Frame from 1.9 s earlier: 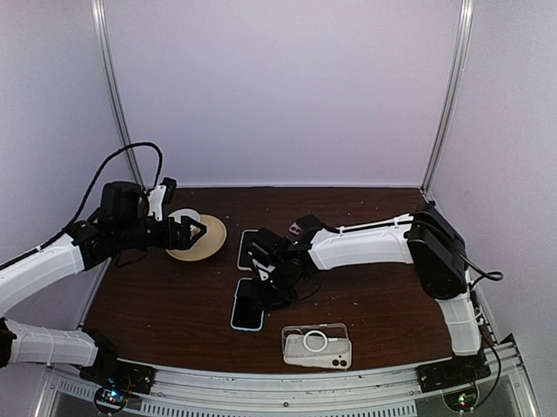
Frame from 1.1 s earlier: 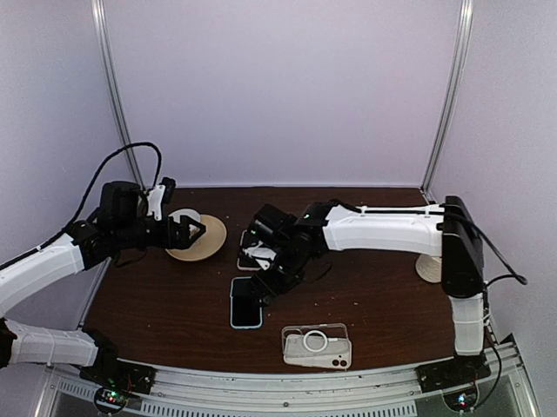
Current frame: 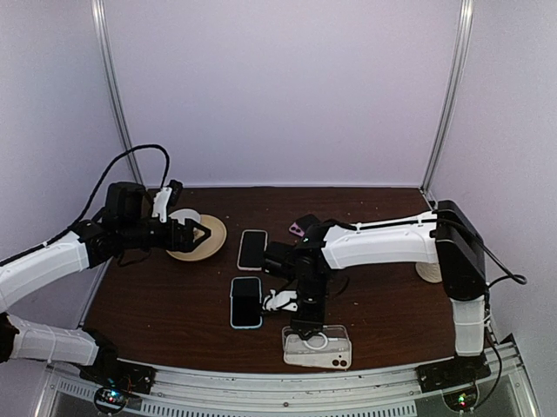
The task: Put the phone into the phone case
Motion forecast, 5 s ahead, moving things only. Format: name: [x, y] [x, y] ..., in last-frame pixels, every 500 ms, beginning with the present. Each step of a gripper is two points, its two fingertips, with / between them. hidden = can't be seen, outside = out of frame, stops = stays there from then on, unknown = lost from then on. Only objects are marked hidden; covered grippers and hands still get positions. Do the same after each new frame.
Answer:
clear phone case with white ring: [315, 341] [316, 341] [316, 341] [316, 341] [318, 324] [329, 305] [336, 300] stops
robot's left gripper: [186, 230]/[210, 233] [188, 231]/[211, 234] [187, 231]/[210, 234] [187, 230]/[210, 234] [186, 230]/[210, 233] [186, 230]/[210, 233] [186, 229]/[209, 233] [190, 227]/[214, 231] [198, 219]/[220, 225] [197, 224]/[221, 230] [196, 223]/[220, 230]
robot's right gripper: [305, 339]/[306, 325] [302, 336]/[304, 322] [303, 333]/[305, 322] [303, 331]/[305, 323] [308, 320]/[308, 320] [350, 291]/[350, 291] [336, 278]/[355, 275] [307, 233]/[334, 220] [302, 228]/[325, 217] [300, 232]/[322, 223] [303, 231]/[320, 224]

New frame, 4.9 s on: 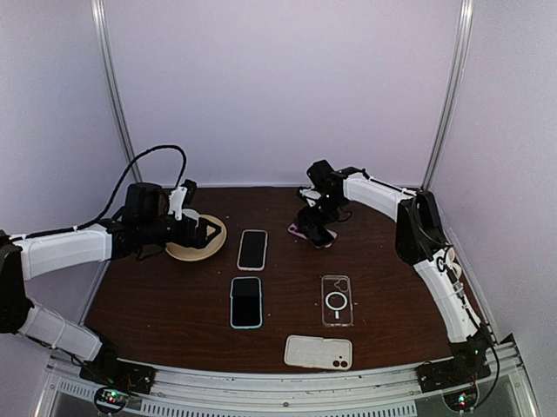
black phone: [315, 229] [319, 215] [324, 241] [330, 267] [336, 293] [335, 297] [334, 300] stops
robot's left gripper: [196, 224]/[220, 230] [197, 223]/[220, 230] [189, 219]/[214, 223] [215, 232]/[238, 239] stops
robot's right gripper: [303, 231]/[319, 224] [305, 211]/[324, 204] [312, 247]/[337, 244] [318, 275]/[344, 274] [323, 278]/[349, 278] [324, 283]/[350, 284] [323, 288]/[348, 289] [322, 294]/[347, 296] [318, 298]/[354, 297] [327, 294]/[353, 290] [341, 314]/[347, 313]

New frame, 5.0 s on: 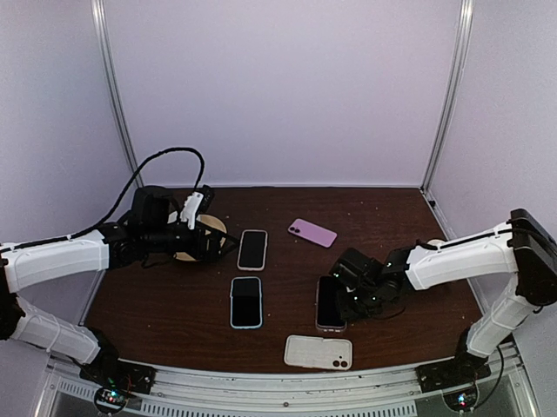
clear phone case with white ring: [331, 304] [325, 303] [325, 303] [325, 303] [325, 303] [325, 303] [324, 303] [324, 302] [316, 283] [298, 247] [292, 237]
black phone: [331, 302] [325, 301] [325, 301] [325, 301] [325, 301] [325, 301] [324, 301] [324, 300] [317, 282] [299, 247] [294, 237]
robot's left gripper: [217, 233]/[239, 243] [215, 235]/[237, 245] [215, 235]/[237, 244] [215, 235]/[237, 244] [213, 234]/[235, 244] [213, 234]/[235, 243] [213, 234]/[235, 243] [213, 234]/[235, 243] [216, 233]/[236, 242] [251, 223]/[266, 231] [271, 213]/[282, 215]
robot's right gripper: [341, 314]/[346, 314] [333, 311]/[344, 307] [315, 297]/[352, 292] [312, 304]/[349, 303] [310, 303]/[347, 298] [309, 310]/[346, 306] [307, 313]/[340, 311] [308, 312]/[338, 310] [305, 302]/[335, 297] [284, 254]/[316, 243] [277, 250]/[307, 234]

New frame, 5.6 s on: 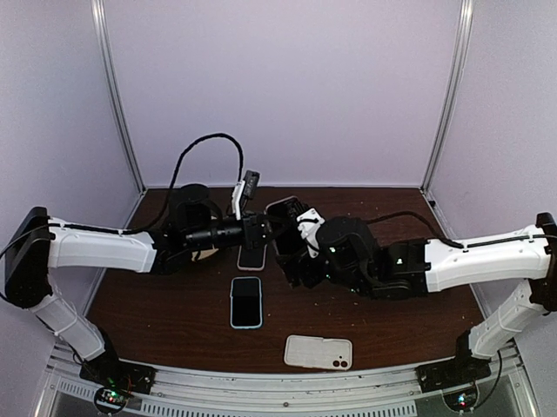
clear phone case with white ring: [286, 226] [292, 270] [289, 270] [289, 271] [292, 270] [310, 275] [331, 297] [327, 309] stops
black phone: [287, 227] [292, 269] [290, 269] [293, 270] [296, 268] [313, 273] [336, 296] [340, 307] [351, 306] stops
robot's left gripper: [286, 223]/[289, 224] [291, 260]/[294, 264] [288, 266]/[290, 270] [288, 263]/[292, 271] [291, 266]/[292, 268] [305, 256]/[307, 256] [331, 291]/[333, 291] [321, 298]/[330, 293] [311, 290]/[329, 285] [294, 285]/[322, 282] [284, 286]/[312, 286]
robot's right gripper: [277, 259]/[312, 237] [304, 227]/[334, 203] [279, 253]/[304, 228] [278, 248]/[303, 225] [279, 248]/[303, 225] [319, 248]/[347, 229] [366, 268]/[397, 261] [358, 290]/[389, 284] [354, 305]/[386, 300] [338, 310]/[369, 298] [337, 309]/[361, 298]

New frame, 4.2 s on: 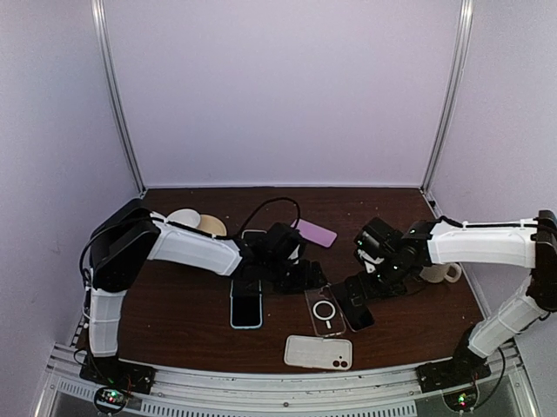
clear phone case with white ring: [325, 310] [325, 310] [325, 310] [326, 311] [326, 311] [326, 311] [328, 313] [336, 304] [343, 294] stops
black phone: [352, 306] [352, 306] [351, 305] [340, 299] [328, 302] [326, 305] [328, 309] [335, 300] [342, 289] [341, 291] [342, 294]
robot's left gripper: [301, 287]/[325, 282] [289, 285]/[317, 284] [282, 287]/[310, 288] [275, 288]/[303, 292] [260, 282]/[289, 286] [259, 282]/[288, 286] [259, 282]/[288, 286] [260, 282]/[288, 285] [260, 282]/[288, 285] [264, 283]/[291, 287] [264, 284]/[291, 288]
robot's right gripper: [347, 303]/[380, 296] [337, 312]/[366, 299] [336, 307]/[358, 297] [332, 302]/[354, 294] [309, 297]/[336, 291] [311, 297]/[338, 290] [311, 305]/[338, 297] [317, 300]/[345, 295] [329, 282]/[355, 278] [329, 279]/[356, 278] [327, 289]/[354, 287]

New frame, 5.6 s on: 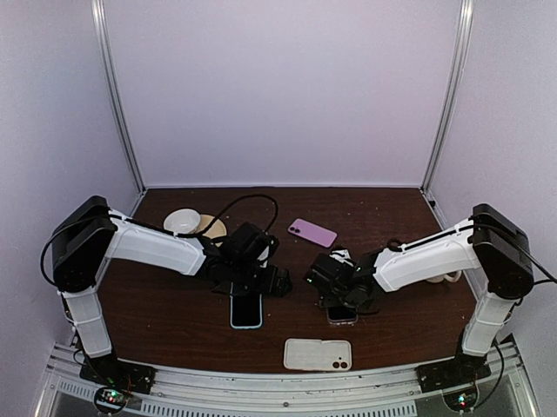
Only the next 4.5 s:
robot's left gripper: [264, 284]/[291, 288] [264, 284]/[291, 288] [265, 284]/[291, 288] [288, 284]/[307, 289] [298, 295]/[313, 299] [299, 293]/[315, 298] [290, 277]/[307, 281] [280, 270]/[297, 274] [272, 261]/[291, 264] [270, 259]/[289, 263]
robot's right gripper: [325, 292]/[352, 289] [324, 293]/[355, 288] [337, 278]/[359, 276] [350, 305]/[354, 305] [348, 306]/[350, 305] [346, 297]/[356, 295] [334, 303]/[337, 302] [323, 290]/[358, 276] [321, 291]/[357, 287] [321, 295]/[356, 291]

